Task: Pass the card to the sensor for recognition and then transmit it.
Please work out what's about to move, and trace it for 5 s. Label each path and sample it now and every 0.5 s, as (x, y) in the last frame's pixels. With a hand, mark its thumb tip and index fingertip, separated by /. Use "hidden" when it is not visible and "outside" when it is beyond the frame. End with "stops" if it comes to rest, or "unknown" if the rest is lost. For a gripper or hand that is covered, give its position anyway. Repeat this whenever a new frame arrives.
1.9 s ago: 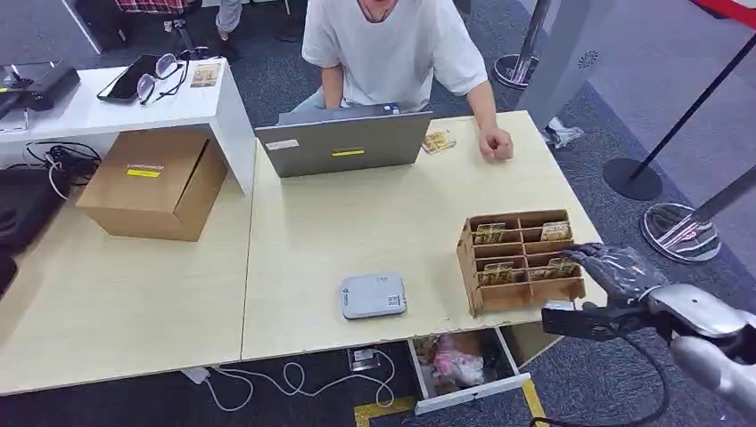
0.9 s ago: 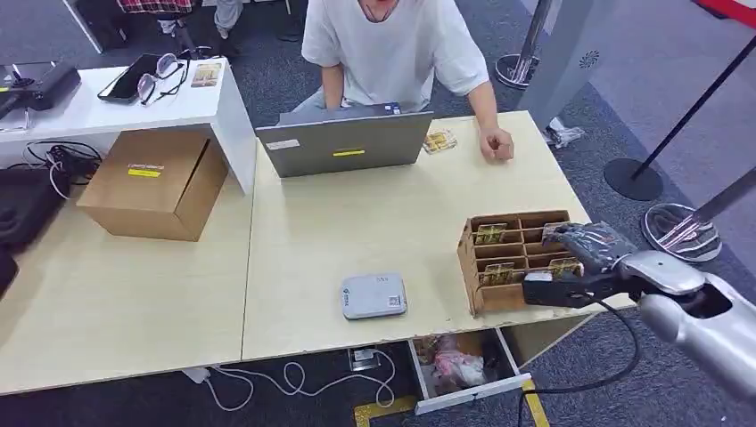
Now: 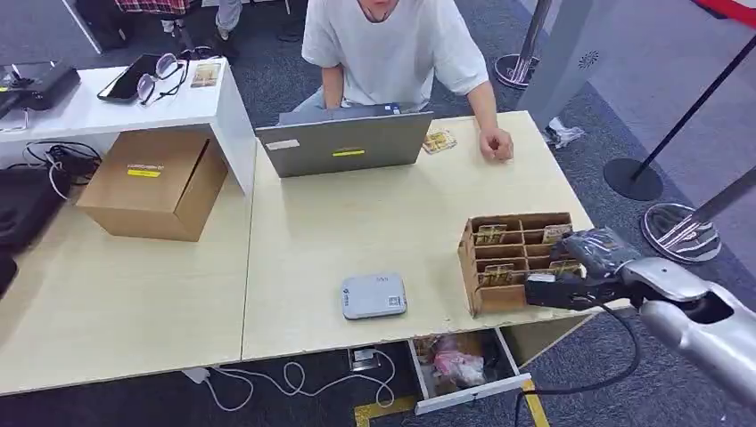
yellow printed card: (565, 270) (567, 278) (569, 285) (571, 291) (572, 285) (568, 277) stops
robot hand: (567, 264)/(552, 254) (570, 272)/(557, 261) (573, 279)/(562, 268) (577, 284)/(565, 269) (582, 277)/(558, 250) (588, 275)/(567, 248) (584, 281)/(569, 256) (581, 271)/(571, 248) (581, 260)/(572, 238) (585, 260)/(568, 234) (585, 263)/(564, 236)
human hand on the right: (488, 156)/(496, 152) (487, 156)/(496, 152) (487, 156)/(495, 152) (487, 157)/(495, 156) (523, 205)/(544, 209) (525, 220)/(547, 224) (519, 220)/(541, 223) (516, 220)/(538, 224) (516, 218)/(537, 223) (521, 207)/(539, 215) (522, 195)/(538, 202)

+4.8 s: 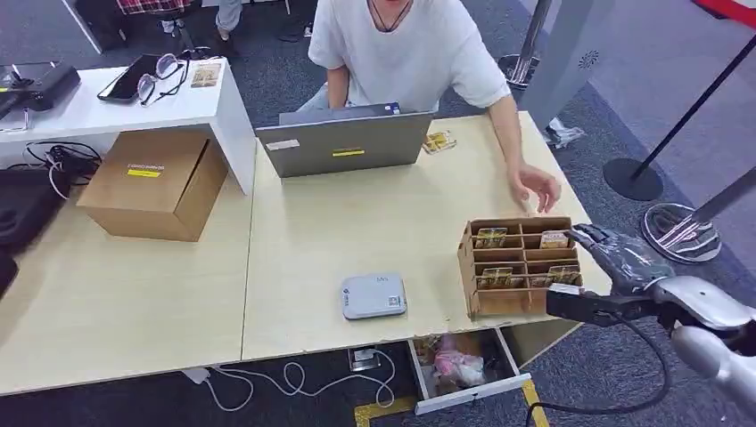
yellow printed card: (562, 276) (562, 276) (562, 276) (562, 276) (562, 276) (564, 284) (566, 277) (567, 237) (518, 144) (443, 97) hidden
robot hand: (587, 261)/(566, 232) (582, 266)/(561, 241) (577, 271)/(556, 250) (575, 277)/(559, 261) (574, 282)/(565, 272) (577, 285)/(570, 273) (580, 273)/(572, 261) (581, 228)/(572, 217) (535, 138)/(526, 124) (461, 95)/(452, 79) (427, 88)/(413, 63)
human hand on the right: (523, 201)/(541, 210) (520, 187)/(533, 190) (516, 174)/(526, 170) (516, 171)/(525, 166) (517, 170)/(526, 165) (517, 171)/(526, 166) (509, 146)/(516, 147) (497, 94)/(508, 116) (497, 95)/(513, 122) (439, 78)/(440, 105) (403, 64)/(400, 85)

